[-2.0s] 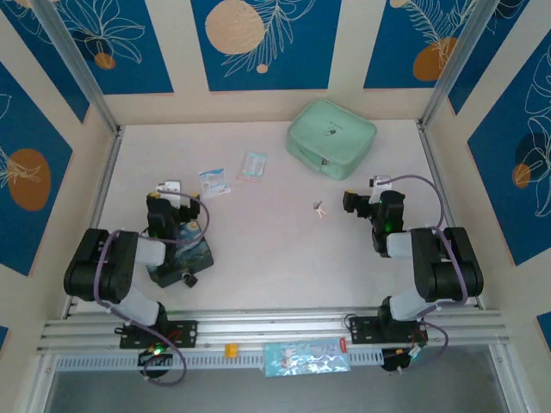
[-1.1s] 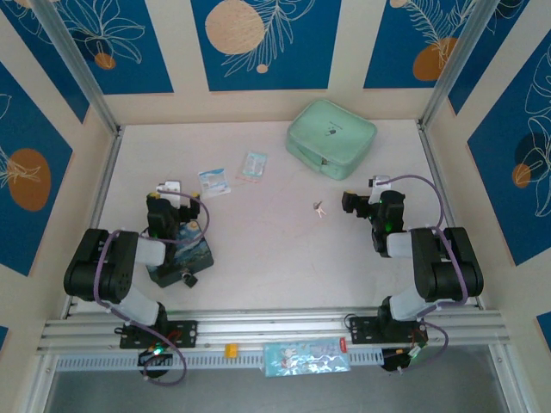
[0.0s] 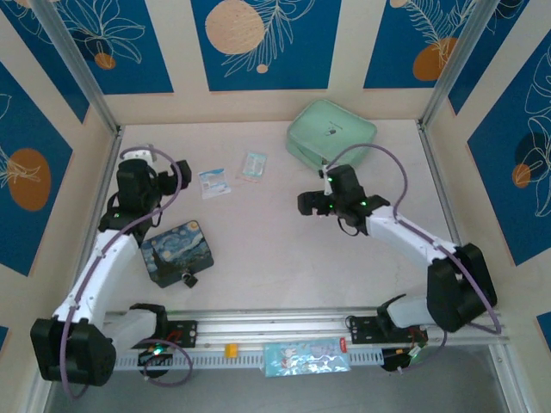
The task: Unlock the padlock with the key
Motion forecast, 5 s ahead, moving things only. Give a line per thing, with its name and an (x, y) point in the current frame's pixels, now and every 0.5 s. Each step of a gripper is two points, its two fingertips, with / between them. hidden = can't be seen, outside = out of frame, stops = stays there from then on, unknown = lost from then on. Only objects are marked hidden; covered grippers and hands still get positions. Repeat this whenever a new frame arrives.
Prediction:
blue painted tin box: (177, 253) (177, 253) (177, 253) (199, 243) (226, 231) (239, 223) stops
small black padlock: (189, 279) (189, 279) (189, 279) (209, 270) (234, 259) (244, 250) stops
robot's left gripper: (151, 174)/(181, 165) (141, 238)/(171, 222) (139, 266)/(166, 245) (161, 264)/(183, 240) (199, 247)/(221, 227) (201, 223)/(223, 205) (193, 219)/(220, 209) (195, 218)/(222, 208) (197, 219)/(222, 207) (209, 210)/(231, 199) (241, 200)/(257, 192)
robot's right gripper: (306, 201)/(335, 197) (291, 212)/(320, 208) (292, 213)/(321, 209) (294, 211)/(323, 208) (303, 212)/(332, 212) (316, 206)/(337, 209) (310, 207)/(326, 207) (315, 210)/(323, 209) (316, 207)/(317, 207) (309, 205)/(309, 205) (291, 212)/(291, 212)

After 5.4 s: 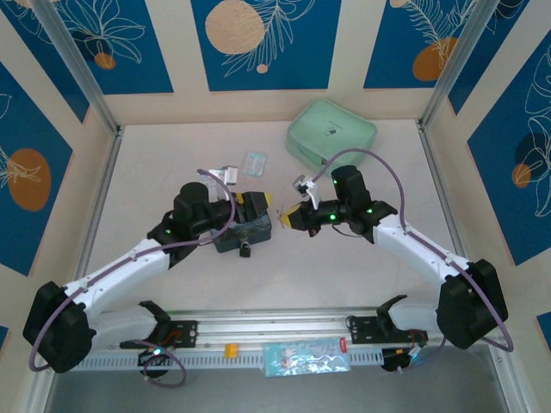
silver keys on a ring: (282, 216) hidden hidden hidden hidden hidden hidden hidden (270, 199) (279, 200) (283, 199)
robot's left gripper: (259, 197)/(271, 197) (263, 200)/(276, 201) (266, 197)/(277, 191) (266, 196)/(276, 191) (268, 195)/(274, 192) (270, 195)/(272, 194) (270, 196)/(273, 195) (269, 194)/(269, 194) (267, 184)/(267, 184) (278, 190)/(278, 190) (278, 185)/(278, 185)
robot's right gripper: (283, 218)/(284, 218) (282, 206)/(282, 206) (279, 205)/(279, 205) (276, 204)/(276, 204) (276, 204)/(276, 204) (276, 205)/(276, 205) (275, 206)/(275, 205) (275, 206)/(277, 204) (294, 188)/(305, 182) (286, 190)/(290, 187) (284, 195)/(286, 193)

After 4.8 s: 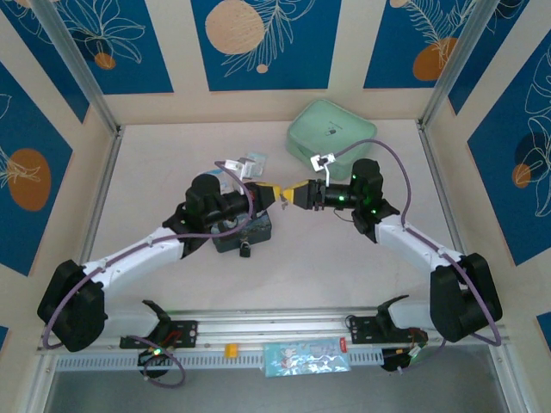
robot's left gripper: (278, 188)/(278, 188) (279, 183)/(279, 183) (271, 180)/(282, 184) (277, 188)/(282, 189) (280, 188)/(280, 188) (283, 185)/(283, 185) (281, 183)/(281, 183) (282, 183)/(282, 183) (262, 183)/(274, 182) (232, 228)/(248, 224) (230, 251)/(246, 247)
robot's right gripper: (284, 192)/(287, 190) (284, 194)/(285, 193) (286, 197)/(286, 197) (286, 198)/(286, 198) (285, 194)/(288, 192) (285, 191)/(287, 189) (285, 190)/(286, 189) (285, 188)/(285, 188) (288, 191)/(288, 191) (289, 202)/(289, 202) (288, 206)/(289, 206)

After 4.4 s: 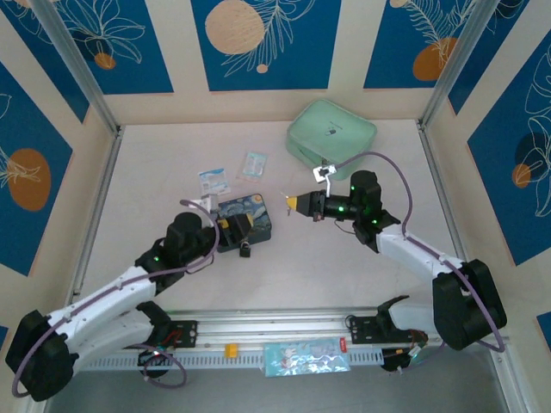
blue painted tin box: (239, 223) (239, 223) (239, 223) (239, 221) (237, 216) (234, 213) (238, 210) (239, 205) stops
small black padlock: (244, 250) hidden hidden hidden hidden hidden (256, 230) (257, 224) stops
silver keys on a ring: (288, 205) (288, 206) (288, 207) (288, 207) (288, 206) (289, 208) (285, 234) (273, 236) (271, 239) (269, 241) (267, 238)
robot's left gripper: (234, 222)/(250, 218) (230, 250)/(246, 247) (233, 250)/(246, 248) (236, 248)/(248, 246) (247, 241)/(251, 241) (252, 241)/(254, 240) (258, 231)/(260, 230) (262, 226)/(263, 225) stops
robot's right gripper: (289, 200)/(289, 200) (289, 206)/(289, 206) (290, 206)/(290, 206) (291, 207)/(291, 207) (290, 205)/(290, 205) (293, 207)/(293, 207) (287, 233)/(287, 233) (275, 236)/(275, 236) (273, 241)/(273, 241) (271, 240)/(271, 240) (268, 238)/(268, 238)

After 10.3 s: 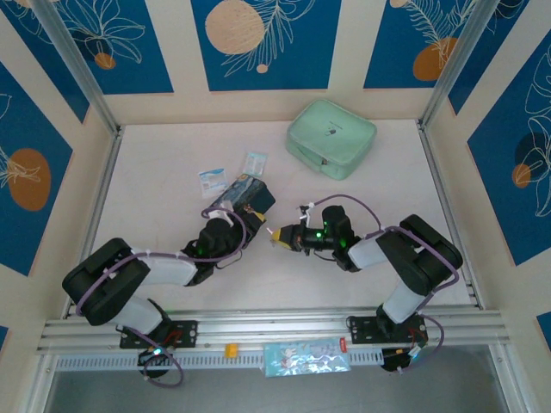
silver keys on a ring: (273, 236) (269, 233) (267, 231) (267, 230) (267, 229) (266, 228) (271, 228) (270, 227) (268, 224) (265, 223) (263, 221)
robot's right gripper: (274, 236)/(274, 236) (271, 232)/(271, 232) (268, 231)/(268, 231) (269, 229)/(269, 229) (268, 228)/(268, 228) (267, 227)/(268, 227) (273, 226)/(273, 226) (273, 226)/(273, 226) (269, 223)/(269, 223) (265, 223)/(265, 223) (263, 222)/(263, 222)

